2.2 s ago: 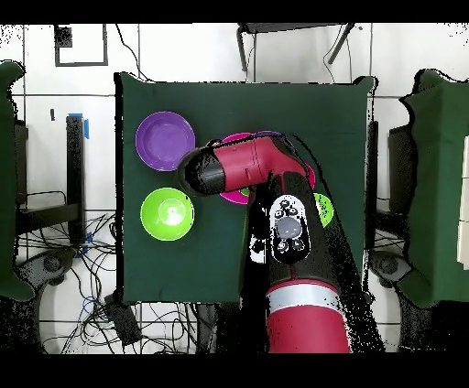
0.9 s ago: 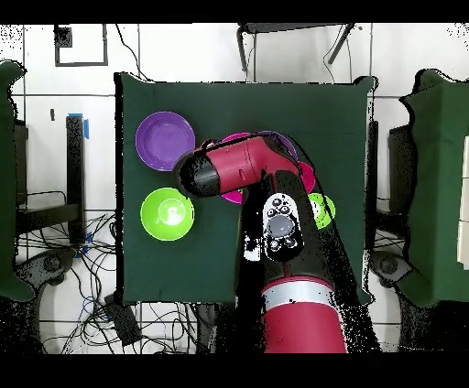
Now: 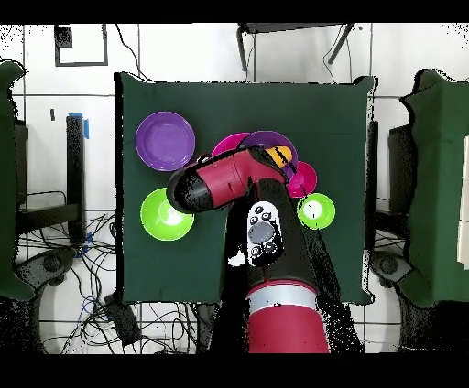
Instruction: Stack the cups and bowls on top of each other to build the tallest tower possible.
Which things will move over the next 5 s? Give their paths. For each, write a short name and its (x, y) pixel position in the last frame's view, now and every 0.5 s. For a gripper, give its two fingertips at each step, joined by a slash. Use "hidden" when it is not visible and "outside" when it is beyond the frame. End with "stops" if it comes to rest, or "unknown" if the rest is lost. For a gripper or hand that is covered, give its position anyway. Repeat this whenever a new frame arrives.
purple bowl: (267, 163) (267, 163) (267, 163) (267, 163) (267, 163) (267, 164) (267, 175) (265, 194) stops
small blue bowl: hidden hidden (255, 168) (255, 168) (255, 168) (255, 168) (255, 175) (255, 187) (252, 190) (252, 192) (253, 186)
orange cup: (276, 158) (276, 158) (276, 158) (276, 158) (276, 158) (277, 160) (277, 175) (276, 200) (272, 204) (270, 209) (272, 207)
gripper: (223, 161)/(237, 167) (224, 165)/(238, 170) (225, 167)/(238, 173) (227, 170)/(241, 175) (229, 172)/(242, 177) (240, 176)/(240, 177) (242, 178)/(242, 178) (242, 178)/(242, 178) (243, 178)/(243, 178) (246, 176)/(246, 176) (241, 162)/(241, 162)

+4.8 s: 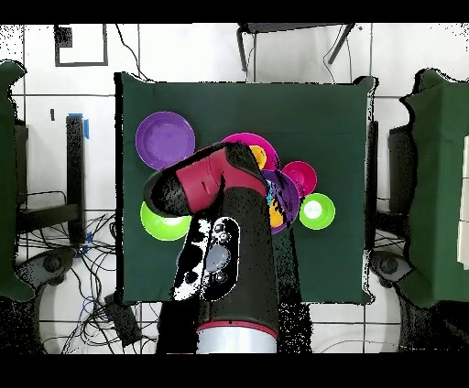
purple bowl: (265, 202) (263, 189) (260, 187) (258, 182) (255, 181) (250, 181) (247, 181) stops
small blue bowl: (253, 193) (254, 177) (252, 175) (249, 171) (247, 170) (242, 171) (238, 171) (237, 173) stops
orange cup: (272, 213) (272, 199) (271, 197) (269, 193) (265, 191) (259, 192) (256, 191) stops
gripper: (246, 177)/(246, 177) (242, 163)/(242, 163) (240, 160)/(240, 160) (240, 156)/(240, 156) (238, 158)/(238, 158) (233, 158)/(233, 158) (228, 157)/(228, 157) (226, 162)/(226, 162) (224, 164)/(224, 164) (223, 161)/(225, 162) (219, 158)/(231, 163)

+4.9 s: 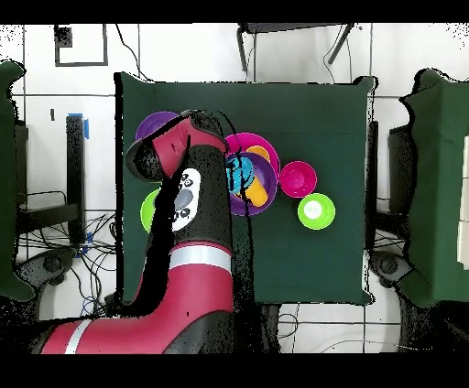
gripper: (219, 158)/(231, 163) (220, 155)/(231, 161) (220, 154)/(232, 159) (215, 144)/(228, 150) (213, 141)/(226, 149) (227, 154)/(241, 162) (237, 167)/(251, 176) (234, 173)/(248, 181) (235, 173)/(249, 181) (236, 173)/(248, 179) (248, 176)/(248, 176)

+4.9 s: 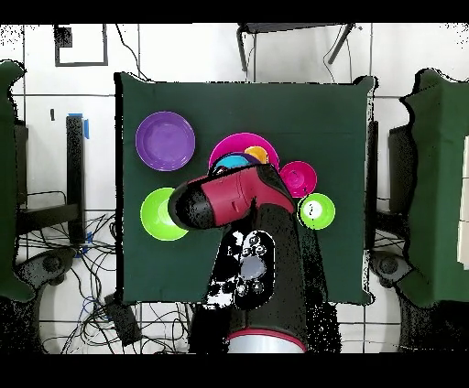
small blue bowl: (233, 174) (233, 174) (232, 174) (229, 175) (230, 171) (239, 161) (247, 155) (255, 152) (256, 150) (261, 133) (285, 102)
orange cup: hidden hidden hidden hidden (241, 193) hidden hidden hidden hidden hidden (229, 191)
gripper: (248, 176)/(248, 176) (247, 176)/(247, 176) (247, 175)/(247, 175) (243, 177)/(243, 177) (241, 171)/(241, 171) (256, 162)/(256, 162) (261, 155)/(261, 155) (271, 153)/(271, 153) (270, 151)/(270, 151) (271, 139)/(271, 139) (309, 106)/(309, 106)

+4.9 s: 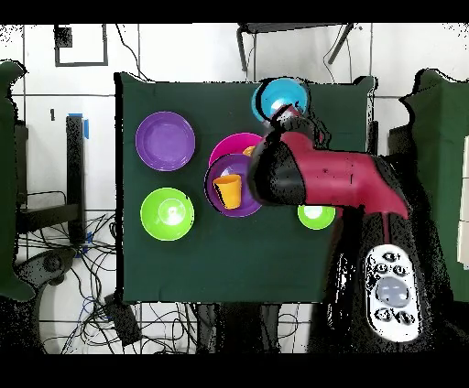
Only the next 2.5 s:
small blue bowl: (282, 103) (308, 94) (279, 97) (266, 97) (275, 100) (282, 107)
gripper: (313, 104)/(313, 104) (322, 103)/(322, 103) (281, 103)/(281, 103) (286, 102)/(286, 102) (303, 97)/(303, 97) (299, 94)/(306, 100)

